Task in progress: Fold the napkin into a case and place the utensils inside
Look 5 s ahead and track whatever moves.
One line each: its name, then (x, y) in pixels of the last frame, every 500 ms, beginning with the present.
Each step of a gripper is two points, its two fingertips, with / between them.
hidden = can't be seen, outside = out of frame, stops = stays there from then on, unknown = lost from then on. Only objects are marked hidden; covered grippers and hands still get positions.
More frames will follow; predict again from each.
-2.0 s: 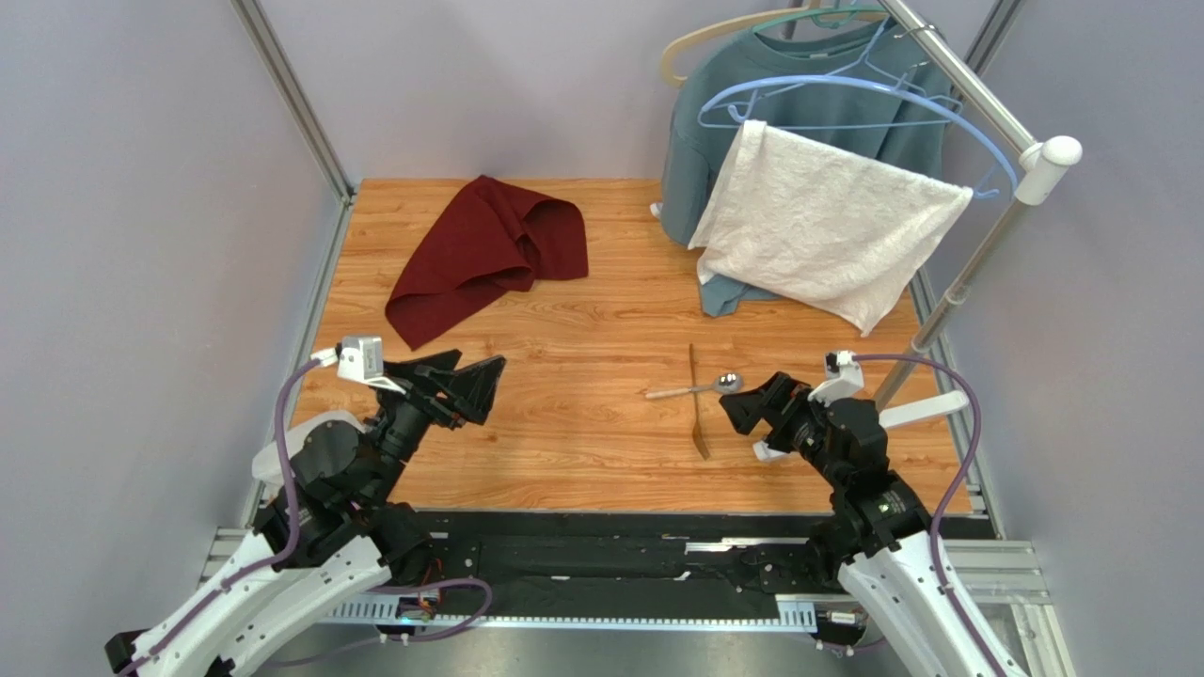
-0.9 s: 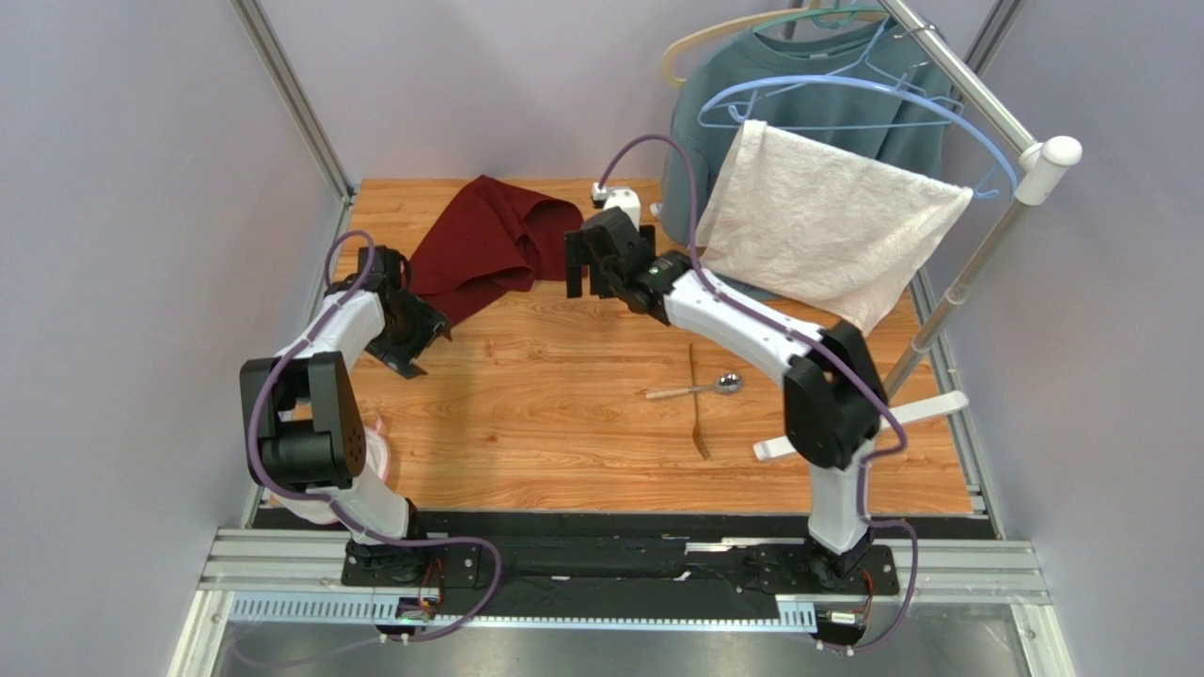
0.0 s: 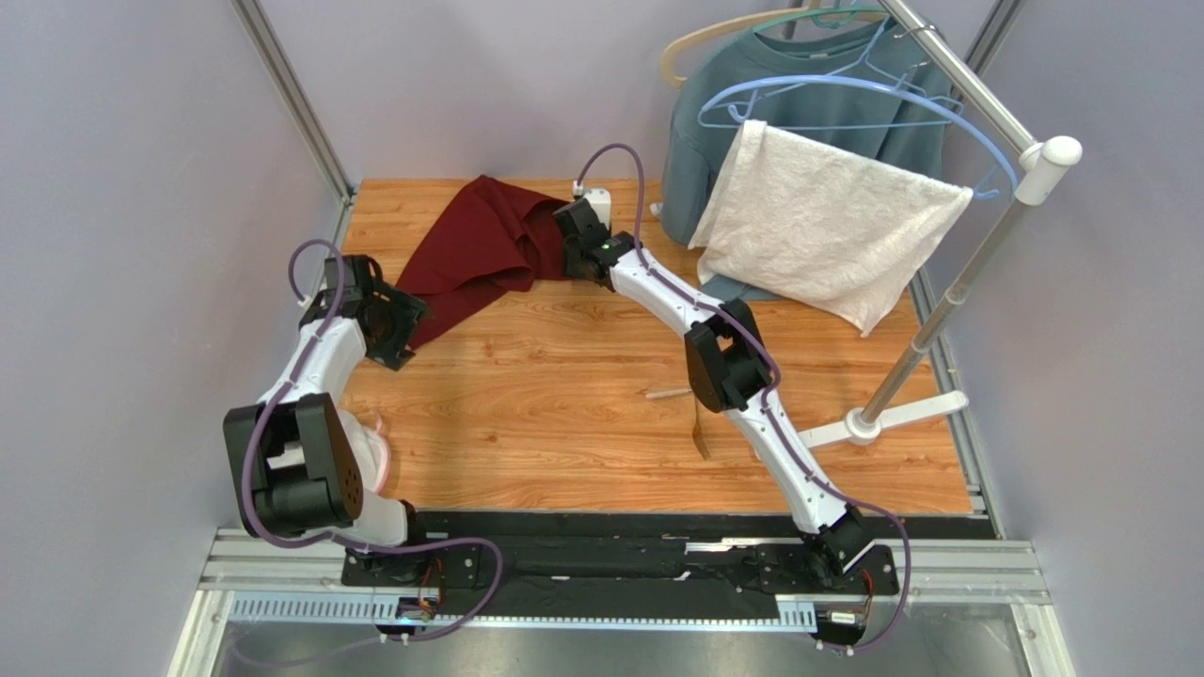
dark red napkin: (484, 252) (490, 256) (523, 276) (542, 284) stops
robot's left gripper: (411, 351)/(427, 317) (408, 349)/(427, 310) (404, 373)/(427, 341) (380, 338)/(402, 316) (399, 358)/(419, 340) (406, 350)/(406, 350) (392, 337)/(405, 326) (402, 348)/(407, 343) (413, 358)/(413, 358) stops
robot's right gripper: (577, 267)/(594, 267) (595, 277)/(595, 277) (645, 324)/(645, 324) (670, 317)/(670, 317) (669, 318)/(669, 318) (657, 304)/(668, 303) (655, 314)/(666, 313) (658, 328)/(670, 327) (652, 326)/(672, 327) (649, 306)/(672, 306) (656, 304)/(679, 303)

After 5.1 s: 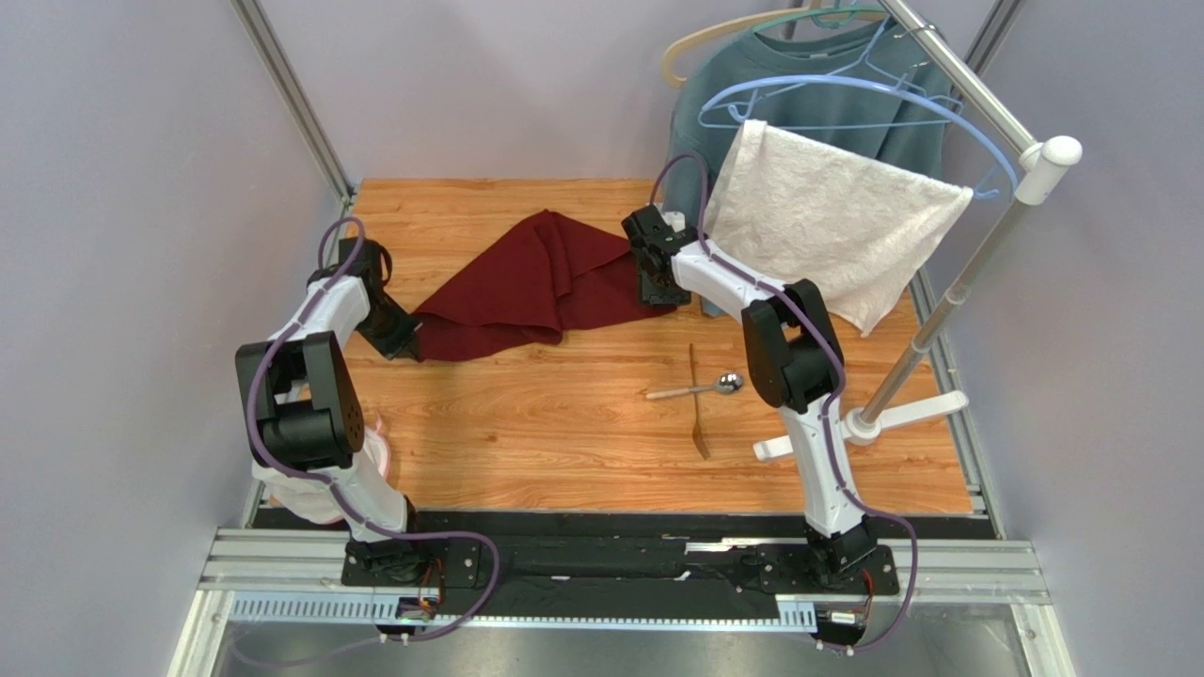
dark red napkin: (534, 290) (538, 291) (548, 287) (525, 260) (518, 306) (548, 341) (504, 364) (503, 350) (500, 344) (502, 338) (501, 319)
robot's left gripper: (416, 355)/(416, 355) (422, 345)/(422, 345) (379, 264)/(379, 264) (271, 243)/(271, 243) (304, 248)/(304, 248) (246, 318)/(246, 318) (330, 228)/(330, 228) (325, 256)/(346, 230) (419, 303)/(436, 286) (464, 328)/(479, 313) (467, 295)/(482, 280)
robot's right gripper: (657, 304)/(677, 304) (659, 304)/(659, 304) (673, 224)/(673, 224) (757, 143)/(757, 143) (733, 184)/(733, 184) (783, 200)/(783, 200) (613, 171)/(613, 171) (588, 189)/(623, 192) (590, 247)/(620, 247) (607, 316)/(623, 315) (588, 305)/(604, 304)

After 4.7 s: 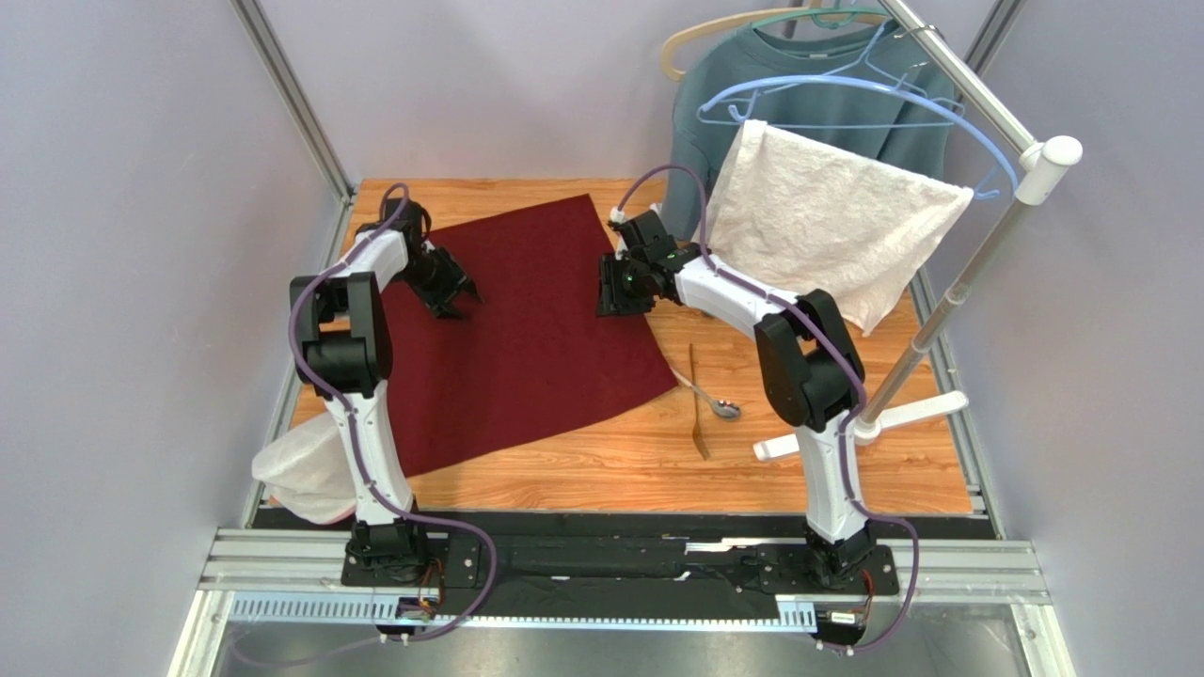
dark red napkin: (502, 335) (501, 311) (500, 307) (500, 307) (500, 307) (500, 307) (500, 305) (505, 300) stops
robot's left gripper: (467, 315)/(482, 301) (459, 290)/(475, 276) (441, 299)/(460, 284) (431, 365)/(452, 349) (423, 381)/(446, 362) (417, 388)/(444, 361) (418, 390)/(445, 360) (439, 346)/(454, 328) (435, 346)/(457, 329) (395, 416)/(414, 398) (402, 425)/(411, 416)
robot's right gripper: (599, 314)/(615, 313) (585, 291)/(601, 291) (615, 298)/(641, 298) (653, 318)/(661, 317) (657, 344)/(668, 343) (655, 354)/(670, 352) (661, 337)/(661, 337) (659, 317)/(659, 317) stops

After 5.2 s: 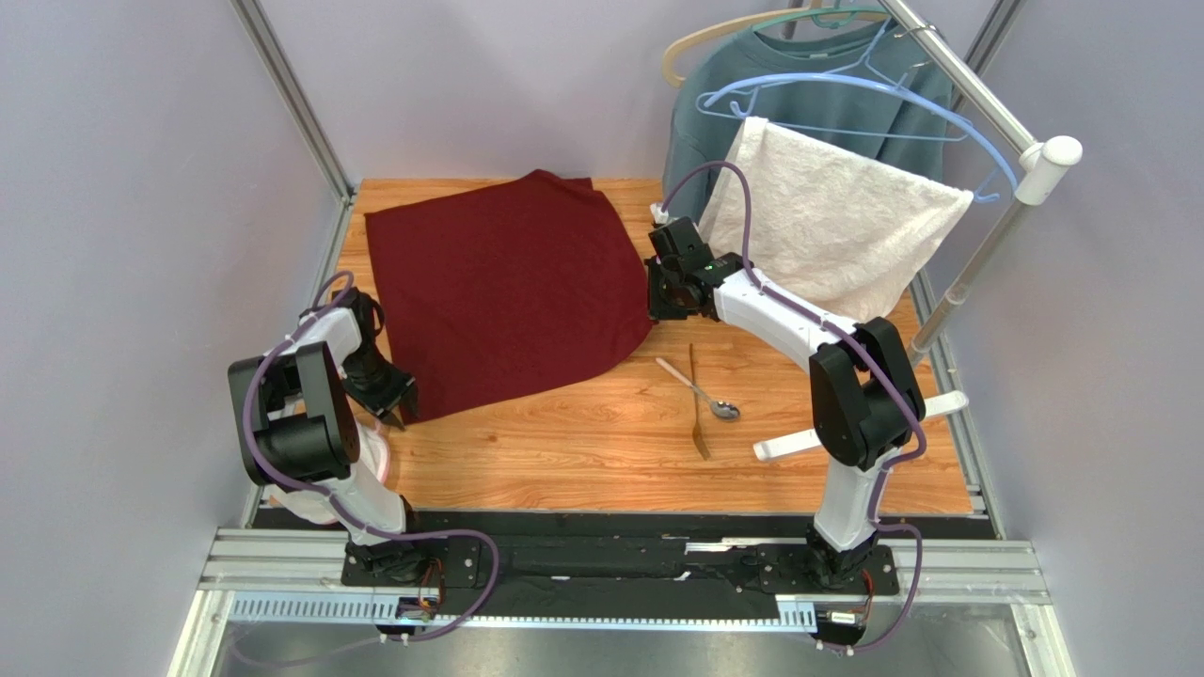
dark red napkin: (508, 293) (508, 293) (503, 289) (511, 308) (504, 358) (518, 301) (522, 304) (527, 314) stops
robot's left gripper: (401, 428)/(412, 416) (406, 420)/(406, 420) (360, 343)/(360, 343) (224, 318)/(224, 318) (314, 236)/(314, 236) (357, 232)/(357, 232) (379, 308)/(379, 308) (397, 362)/(397, 362) (396, 374)/(396, 374) (396, 381)/(396, 381) (400, 388)/(400, 388)
robot's right gripper: (653, 315)/(653, 315) (654, 317)/(654, 317) (657, 277)/(657, 277) (730, 180)/(730, 180) (646, 189)/(646, 189) (620, 178)/(620, 178) (637, 231)/(637, 231) (661, 270)/(661, 270) (662, 295)/(662, 295) (665, 314)/(665, 314) (666, 326)/(666, 326)

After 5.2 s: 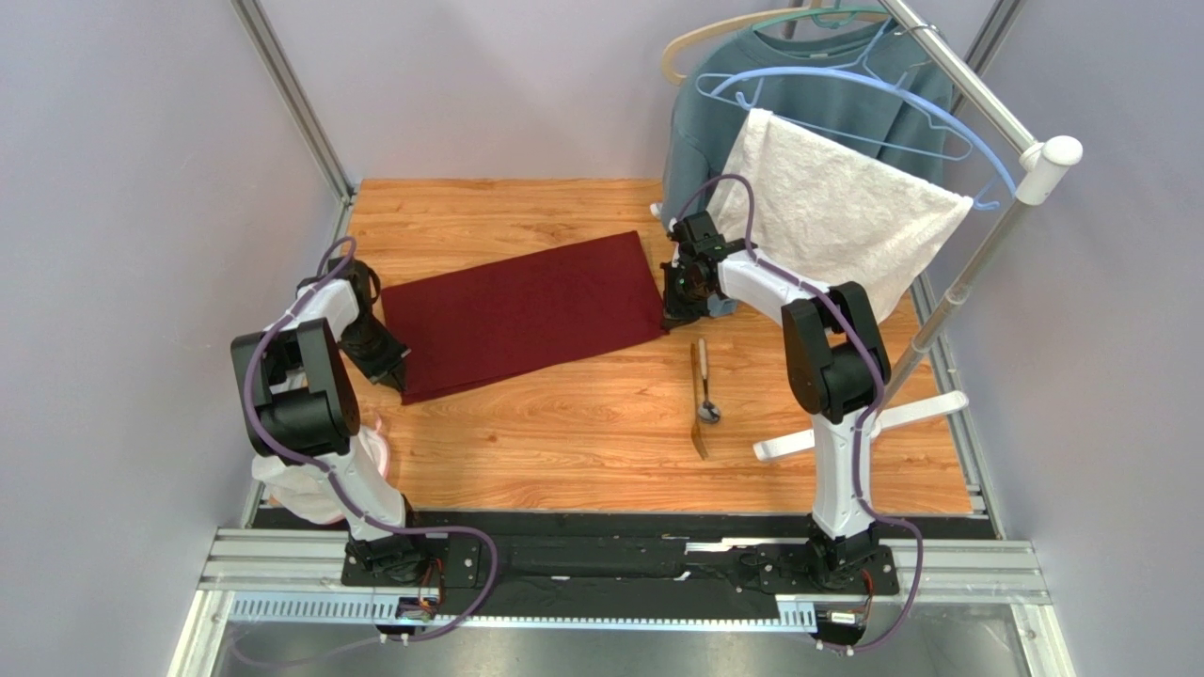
robot's left gripper: (401, 389)/(401, 389) (399, 385)/(399, 385) (406, 396)/(406, 396) (406, 397)/(406, 397) (393, 384)/(407, 372) (405, 393)/(418, 381) (403, 401)/(417, 390) (402, 404)/(417, 392) (406, 406)/(416, 399) (411, 395)/(411, 395) (418, 365)/(418, 365)
robot's right gripper: (666, 325)/(666, 325) (661, 291)/(661, 291) (667, 308)/(667, 308) (668, 312)/(668, 312) (660, 302)/(683, 302) (663, 299)/(676, 299) (666, 310)/(676, 310) (669, 313)/(672, 313) (669, 313)/(670, 313) (664, 304)/(664, 304) (656, 246)/(656, 246)

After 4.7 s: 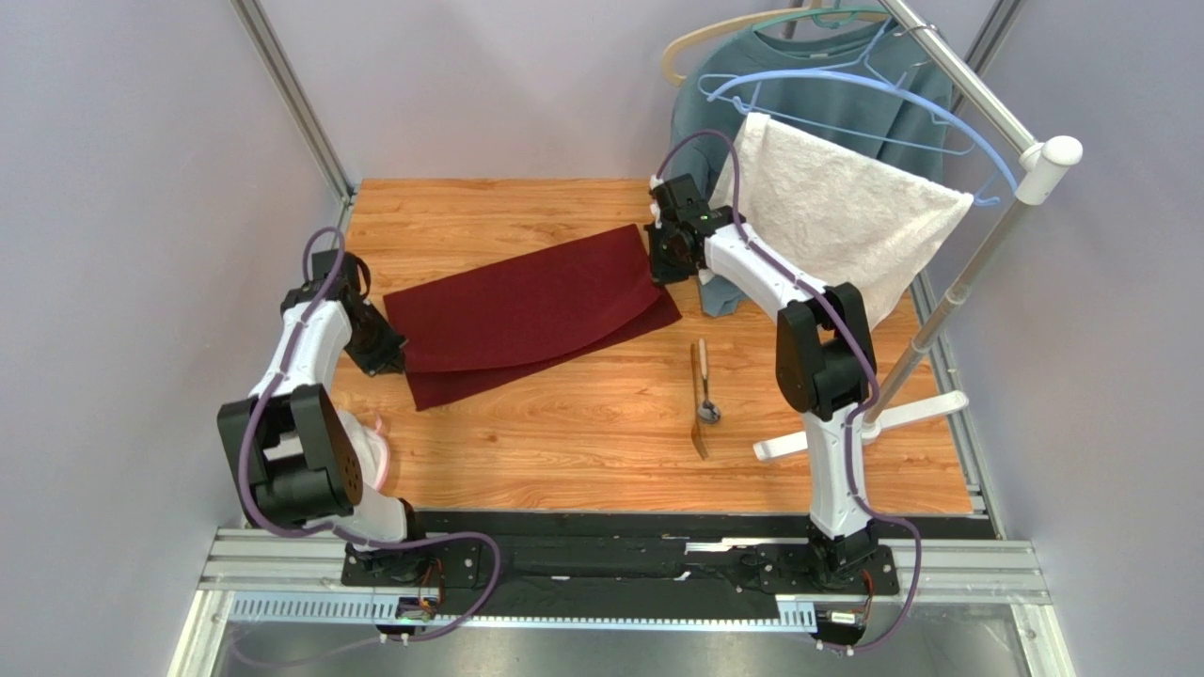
robot's left gripper: (403, 369)/(403, 369) (433, 396)/(433, 396) (417, 396)/(417, 396) (419, 403)/(419, 403) (418, 406)/(418, 406) (419, 409)/(419, 409) (414, 413)/(424, 406) (440, 388)/(440, 388) (419, 385)/(422, 382) (448, 304)/(448, 304) (431, 308)/(431, 308)
robot's right gripper: (658, 281)/(658, 281) (671, 270)/(671, 270) (676, 292)/(676, 292) (678, 302)/(678, 302) (677, 302)/(677, 302) (678, 308)/(678, 308) (672, 311)/(692, 310) (662, 314)/(668, 314) (659, 319)/(668, 319) (583, 259)/(590, 262) (597, 243)/(599, 246)

